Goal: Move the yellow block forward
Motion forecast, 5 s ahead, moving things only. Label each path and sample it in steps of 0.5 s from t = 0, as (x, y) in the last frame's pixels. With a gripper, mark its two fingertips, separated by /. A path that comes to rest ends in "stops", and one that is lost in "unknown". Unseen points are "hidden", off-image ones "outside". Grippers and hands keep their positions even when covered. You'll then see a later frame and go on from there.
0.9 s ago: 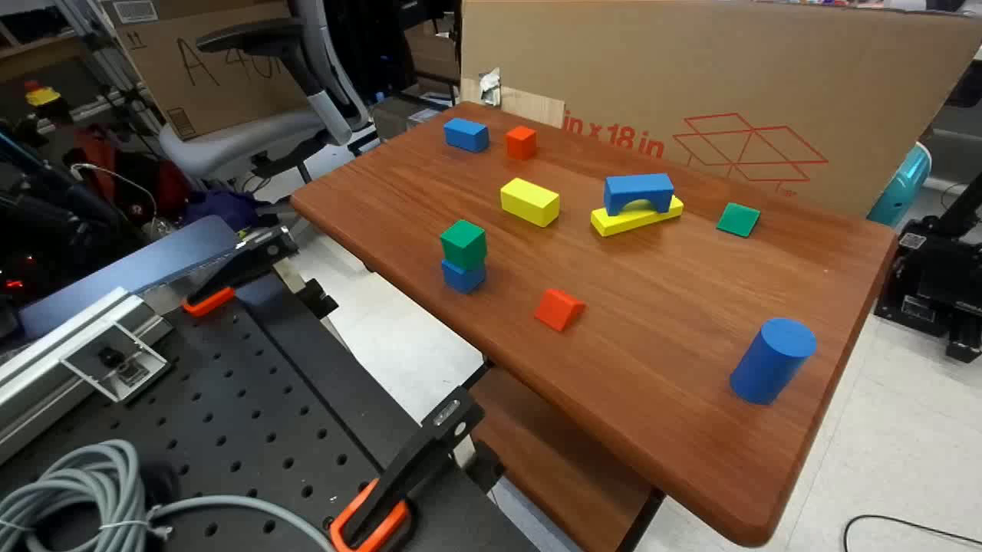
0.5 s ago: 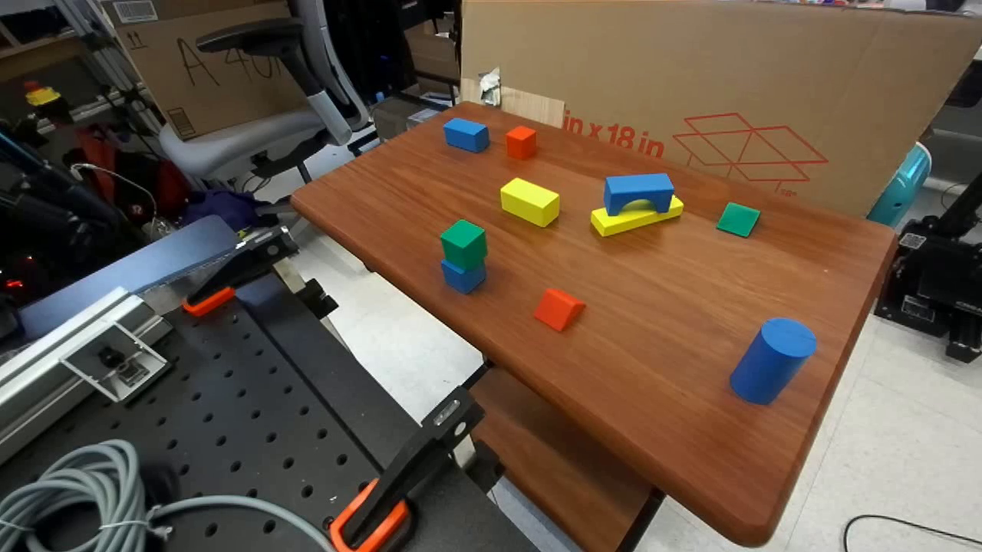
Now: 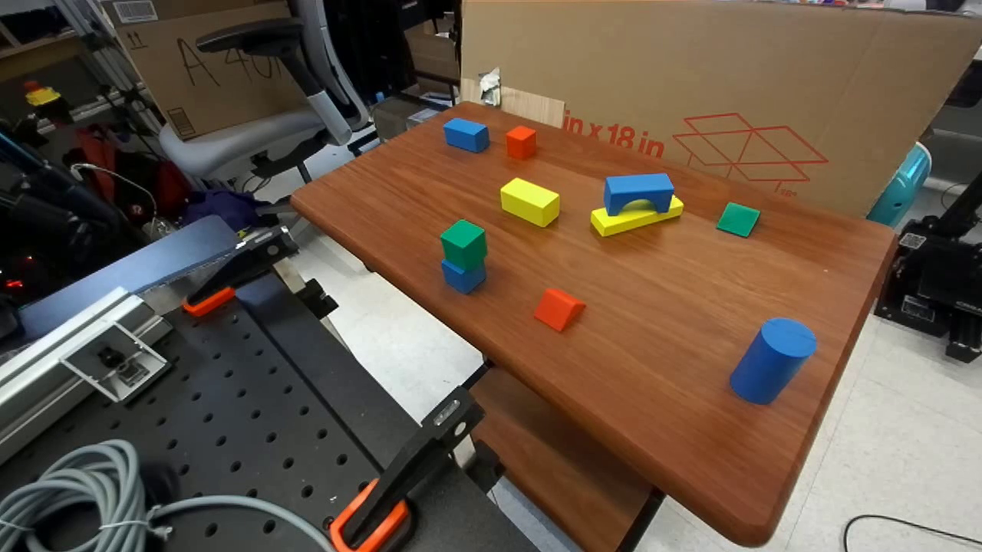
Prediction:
gripper: outside outside outside outside (353, 135)/(288, 94) (404, 195)/(340, 156) (469, 194)/(403, 159) (495, 218)/(433, 182) (522, 213)/(458, 186) (531, 218)/(466, 195) (546, 217)/(481, 195)

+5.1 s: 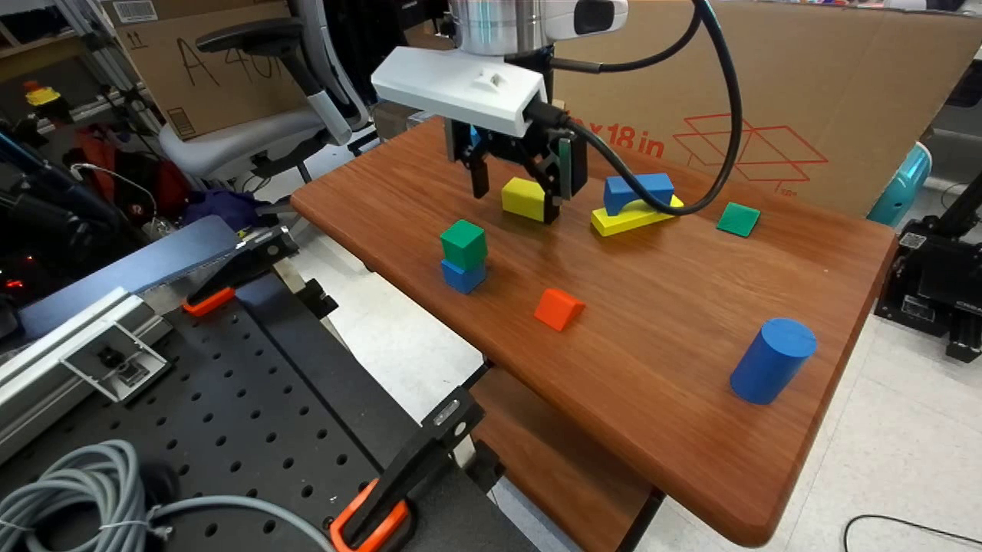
short yellow rectangular block: (529, 199) (529, 199) (522, 197) (512, 193) (461, 168) (410, 143) (369, 168) (364, 187) (373, 214) (377, 221) (382, 219)
gripper: (547, 219)/(483, 196) (556, 209)/(490, 191) (543, 207)/(498, 196) (536, 207)/(492, 193) (492, 166)/(452, 147) (436, 155)/(397, 137) (390, 185)/(354, 166) (386, 206)/(351, 187) (397, 231)/(363, 213) (398, 231)/(364, 213) (426, 201)/(378, 176)

